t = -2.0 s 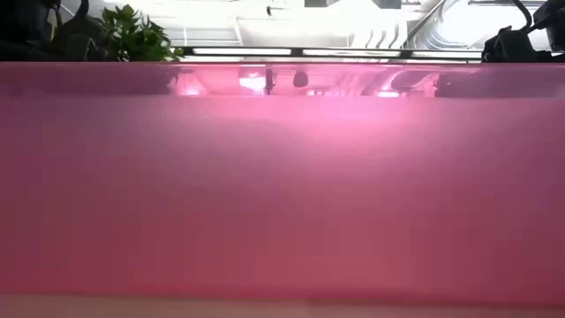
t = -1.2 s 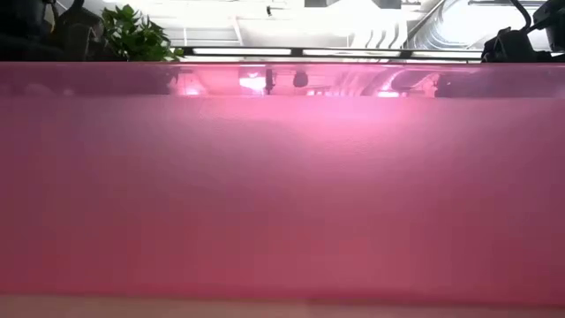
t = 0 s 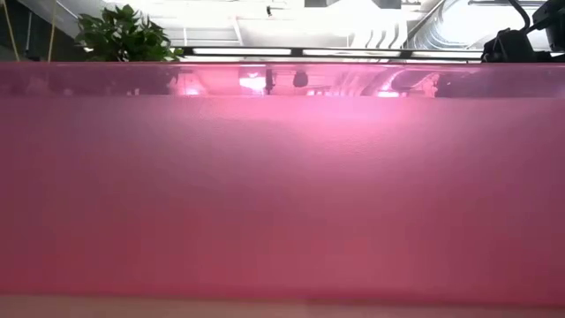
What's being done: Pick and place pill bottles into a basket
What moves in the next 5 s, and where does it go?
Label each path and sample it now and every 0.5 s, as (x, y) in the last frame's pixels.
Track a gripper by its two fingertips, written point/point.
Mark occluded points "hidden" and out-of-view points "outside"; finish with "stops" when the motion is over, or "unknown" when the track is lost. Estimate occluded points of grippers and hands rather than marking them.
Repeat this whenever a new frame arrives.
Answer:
left gripper: outside outside outside outside outside outside (201, 115)/(230, 106) (205, 121)/(237, 113) (212, 133)/(249, 126) (215, 141)/(254, 134) (216, 144)/(256, 137)

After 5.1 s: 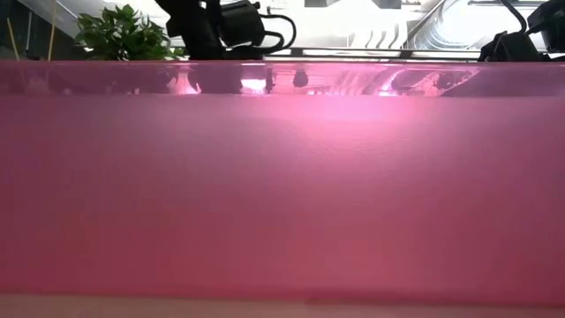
left gripper: (216, 145)/(256, 138) (225, 156)/(263, 150) (226, 160)/(264, 154) (229, 168)/(266, 163) (232, 171)/(269, 166) (232, 171)/(269, 166) (232, 171)/(269, 166) (233, 171)/(268, 166) (235, 171)/(264, 166) (236, 171)/(259, 167) (236, 171)/(256, 167)

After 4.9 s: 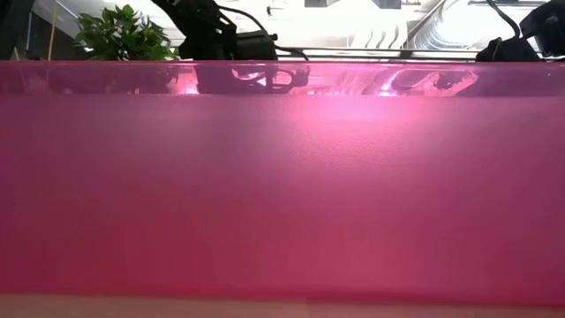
white pill bottle: hidden hidden hidden hidden hidden (244, 51) (272, 2) hidden hidden hidden hidden
left gripper: (237, 171)/(257, 167) (232, 170)/(252, 165) (230, 155)/(249, 150) (228, 131)/(247, 126) (230, 85)/(241, 80) (236, 40)/(243, 35) (245, 0)/(263, 0) outside outside outside outside

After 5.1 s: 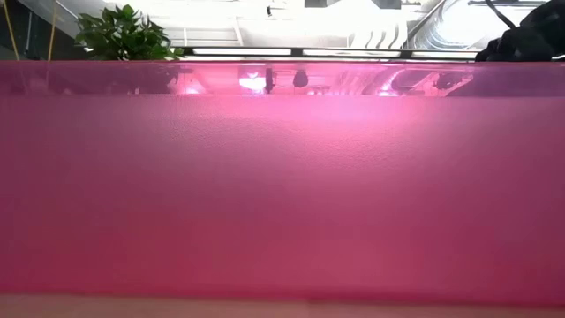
white pill bottle: hidden hidden (306, 68) (318, 74) (333, 90) (344, 112) (354, 132) (356, 150) (344, 165) (343, 169) (352, 177)
left gripper: outside outside (286, 53)/(305, 43) (298, 58)/(319, 48) (313, 71)/(335, 61) (324, 90)/(348, 82) (332, 109)/(362, 100) (335, 126)/(364, 118) (323, 141)/(348, 134) (323, 145)/(347, 138) (332, 153)/(358, 146)

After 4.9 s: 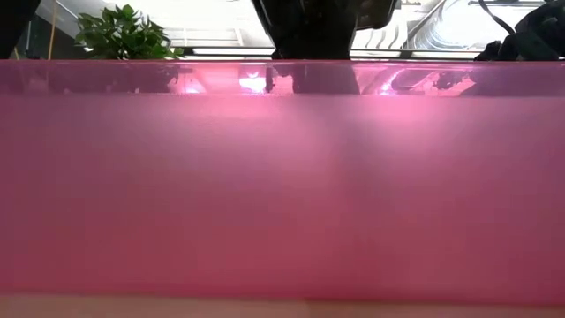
white pill bottle: (350, 172) (358, 194) (362, 203) (361, 208) (362, 208) (365, 209) (371, 210) stops
left gripper: (331, 148)/(356, 141) (338, 170)/(365, 163) (342, 178)/(368, 172) (340, 183)/(366, 177) (341, 184)/(367, 178) (340, 160)/(377, 162) (342, 51)/(398, 85) (323, 2)/(379, 19) (303, 2)/(348, 8) (287, 2)/(322, 0) outside
right gripper: (428, 128)/(459, 128) (430, 130)/(461, 130) (430, 130)/(461, 130) (430, 130)/(461, 130) (430, 130)/(461, 130) (430, 130)/(461, 130) (430, 130)/(461, 130) (429, 129)/(460, 129) (424, 122)/(455, 122) stops

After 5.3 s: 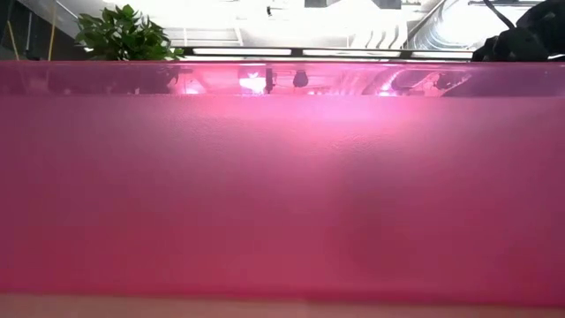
left gripper: outside outside outside (240, 27)/(260, 8) (199, 42)/(216, 27) (205, 104)/(230, 95) (212, 129)/(245, 120) (217, 144)/(255, 135) (221, 148)/(259, 139) (225, 150)/(264, 141) (228, 150)/(267, 141)
right gripper: (422, 119)/(453, 119) (423, 120)/(454, 120) (426, 124)/(456, 124) (429, 128)/(460, 128) stops

